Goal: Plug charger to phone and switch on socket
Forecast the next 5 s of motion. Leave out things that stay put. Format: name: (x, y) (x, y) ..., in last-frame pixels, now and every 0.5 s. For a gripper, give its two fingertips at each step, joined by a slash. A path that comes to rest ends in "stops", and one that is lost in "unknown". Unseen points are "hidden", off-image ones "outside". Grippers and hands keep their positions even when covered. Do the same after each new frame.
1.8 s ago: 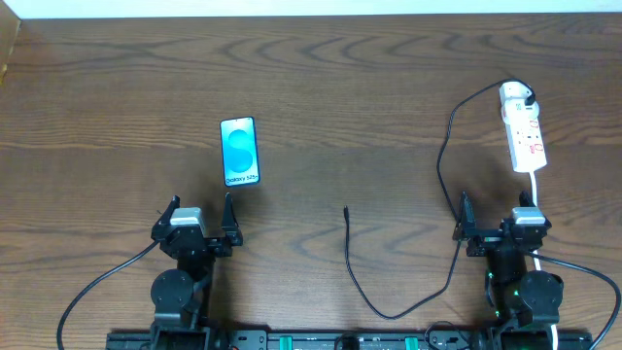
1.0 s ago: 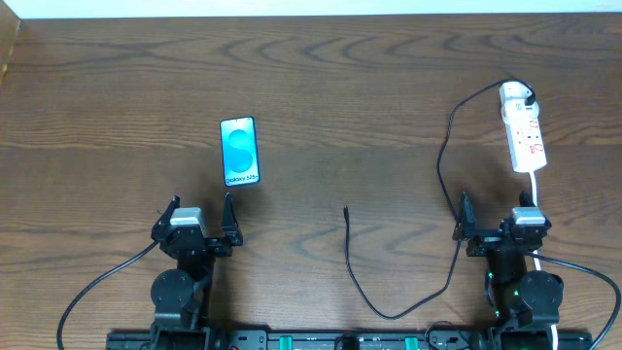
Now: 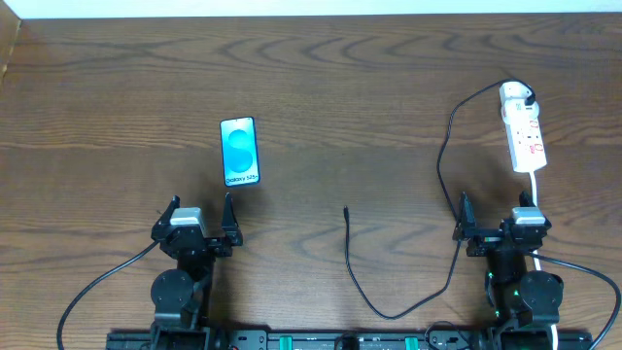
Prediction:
robot's left gripper: (179, 199)/(227, 196) (179, 199)/(227, 196) (179, 199)/(227, 196) (179, 199)/(227, 196) (179, 199)/(227, 196) (179, 199)/(227, 196) (179, 200)/(226, 198) (170, 169)/(221, 167) (169, 120)/(221, 119) (179, 108)/(228, 107) (197, 129)/(240, 128)

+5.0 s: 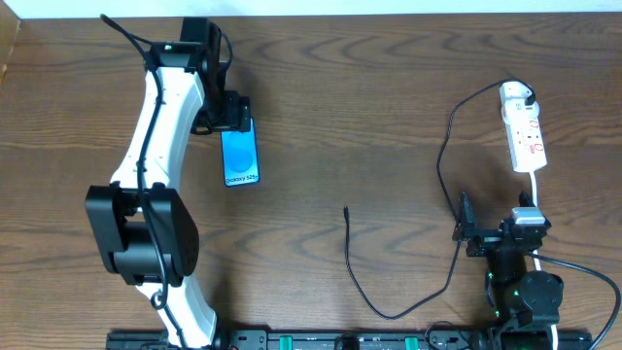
robot's left gripper: (197, 129)/(240, 128) (206, 128)/(251, 125) (213, 130)/(256, 127) (211, 141)/(253, 135) (214, 143)/(256, 137) (216, 153)/(258, 147) stops

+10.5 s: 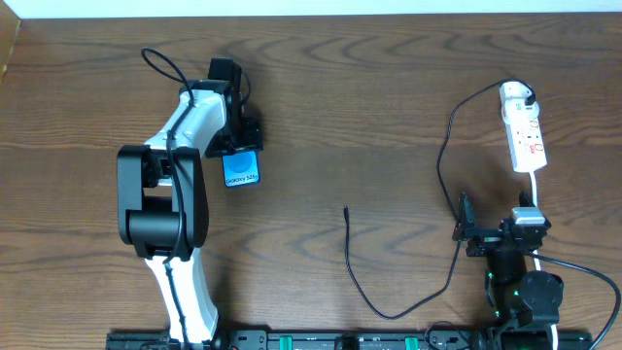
blue-screen smartphone: (239, 152) (239, 152) (239, 152) (239, 152) (239, 152) (239, 152) (239, 152) (239, 152) (245, 146) (282, 139) (306, 132)
robot's left gripper: (224, 153)/(253, 149) (225, 153)/(253, 149) (225, 153)/(253, 149) (225, 153)/(253, 149) (225, 153)/(253, 149) (225, 153)/(253, 149) (225, 153)/(253, 149) (224, 155)/(253, 151) (229, 144)/(259, 139) (278, 144)/(299, 126) (303, 143)/(314, 113)

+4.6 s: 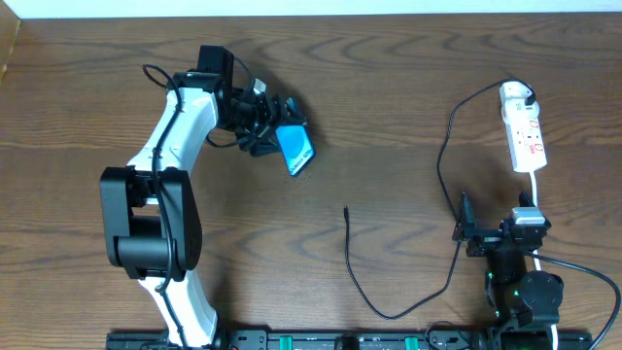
blue-screen smartphone: (291, 138) (310, 130) (317, 124) (318, 122) (318, 121) (318, 121) (318, 121) (318, 121) (317, 122) (310, 127) (289, 132)
robot's left gripper: (284, 144)/(303, 123) (307, 142)/(316, 110) (315, 138)/(319, 102) (316, 137)/(320, 100) (316, 137)/(320, 100) (316, 137)/(320, 100) (316, 137)/(320, 100) (316, 137)/(320, 100) (316, 137)/(320, 100) (309, 143)/(315, 108) (284, 150)/(294, 119)

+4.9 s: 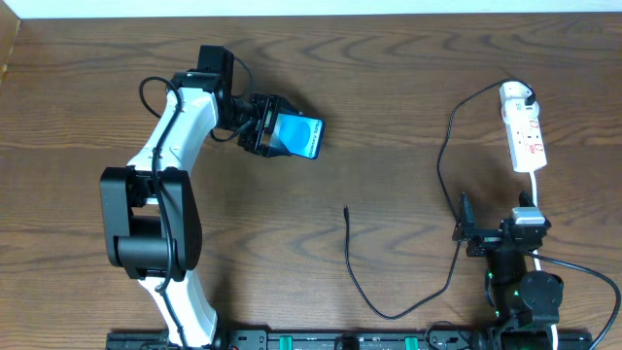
blue-screen smartphone: (291, 134) (283, 122) (285, 115) (291, 112) (297, 112) (304, 115) (312, 117) (327, 124) (345, 132) (356, 138) (358, 139)
robot's left gripper: (289, 149)/(298, 118) (277, 135)/(286, 105) (276, 131)/(286, 101) (291, 124)/(301, 94) (292, 125)/(300, 95) (300, 128)/(307, 98) (303, 130)/(311, 99) (318, 136)/(327, 105) (339, 145)/(350, 115) (351, 151)/(362, 121) (354, 153)/(364, 122)
robot's right gripper: (463, 196)/(517, 194) (463, 196)/(517, 194) (468, 192)/(524, 191) (457, 192)/(513, 184) (446, 142)/(498, 130) (400, 117)/(426, 110) (377, 120)/(397, 129) (352, 136)/(378, 138) (354, 137)/(383, 139) (356, 137)/(382, 139) (359, 141)/(375, 142)

